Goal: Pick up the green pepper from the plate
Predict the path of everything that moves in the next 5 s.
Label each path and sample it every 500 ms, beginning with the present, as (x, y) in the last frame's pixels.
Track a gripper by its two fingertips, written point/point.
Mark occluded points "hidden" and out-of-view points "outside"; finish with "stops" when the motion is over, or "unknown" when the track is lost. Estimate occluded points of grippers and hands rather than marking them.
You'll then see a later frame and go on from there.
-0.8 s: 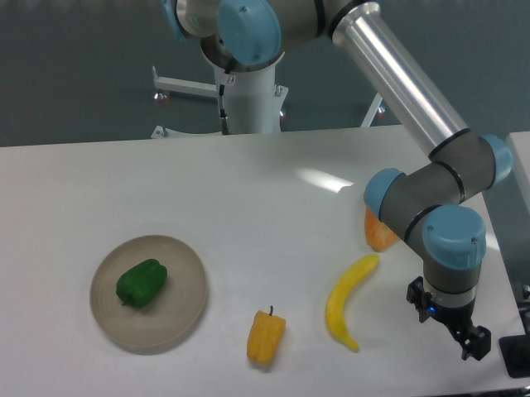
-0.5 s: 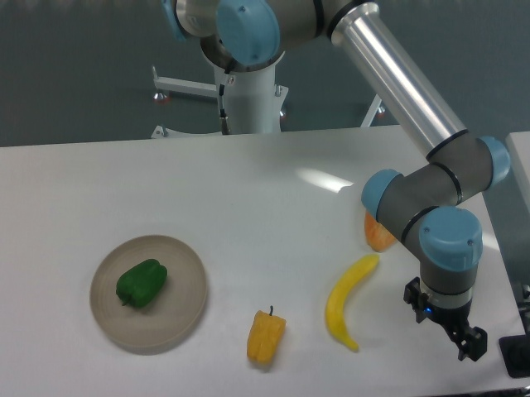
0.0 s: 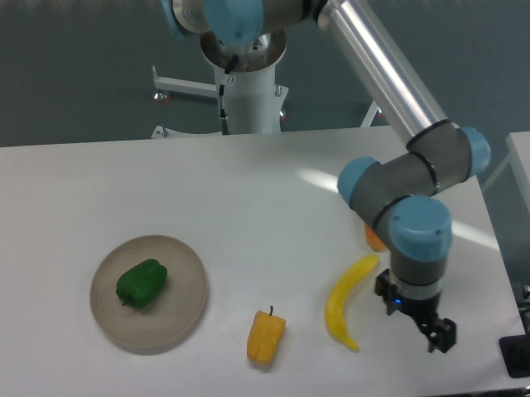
green bell pepper: (142, 283) (142, 283) (142, 283) (142, 283) (142, 283) (142, 283) (141, 283) (137, 284) (163, 285) (228, 282) (309, 274)
gripper: (436, 346)/(397, 312) (331, 335)/(285, 310) (255, 289)/(211, 271) (198, 273)/(158, 253) (182, 276)/(144, 255) (172, 278)/(136, 255) (165, 284)/(129, 261) (151, 281)/(137, 271) (152, 282)/(140, 274) (237, 281)/(224, 273) (338, 270)/(324, 261)

